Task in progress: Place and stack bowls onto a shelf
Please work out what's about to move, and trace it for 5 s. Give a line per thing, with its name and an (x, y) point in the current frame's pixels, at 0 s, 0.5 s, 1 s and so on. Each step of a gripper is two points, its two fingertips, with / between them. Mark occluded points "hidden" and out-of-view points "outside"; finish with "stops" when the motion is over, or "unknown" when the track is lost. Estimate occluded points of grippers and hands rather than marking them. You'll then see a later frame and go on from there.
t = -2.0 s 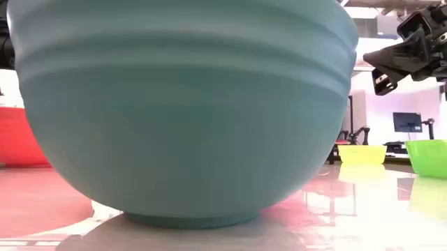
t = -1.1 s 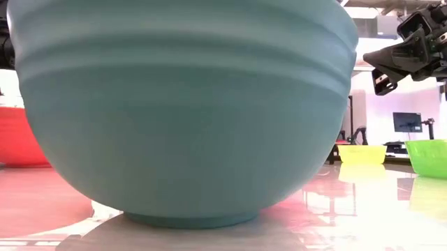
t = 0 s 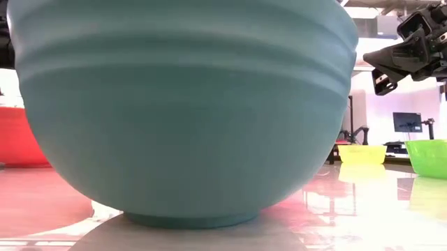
yellow bowl: (362, 154) (362, 154) (362, 154) (362, 154) (362, 154) (362, 154) (362, 154) (362, 154) (363, 154) (358, 137) hidden
right gripper: (363, 58)/(365, 56) (363, 54)/(364, 52) (359, 46)/(361, 43) (345, 64)/(345, 62) (336, 51)/(338, 49) (333, 74)/(340, 79) (351, 102)/(363, 105) (372, 138)/(387, 138) (383, 155)/(392, 158) (379, 137)/(381, 139) (343, 93)/(345, 93)

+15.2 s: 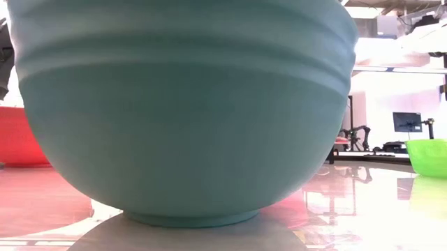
right gripper: outside outside outside outside outside outside outside outside outside (354, 40)/(364, 44) (429, 110)/(432, 114)

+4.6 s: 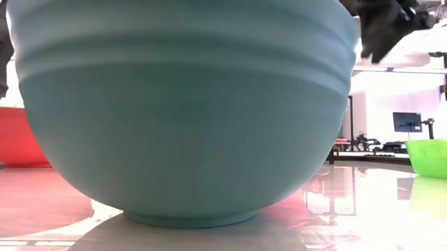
lime green bowl: (446, 159) (446, 159) (446, 159) (427, 159) (386, 140) hidden hidden hidden hidden hidden hidden
right gripper: (363, 58)/(374, 64) (446, 123)/(446, 127) outside outside (397, 132)/(402, 134) outside outside outside outside outside outside

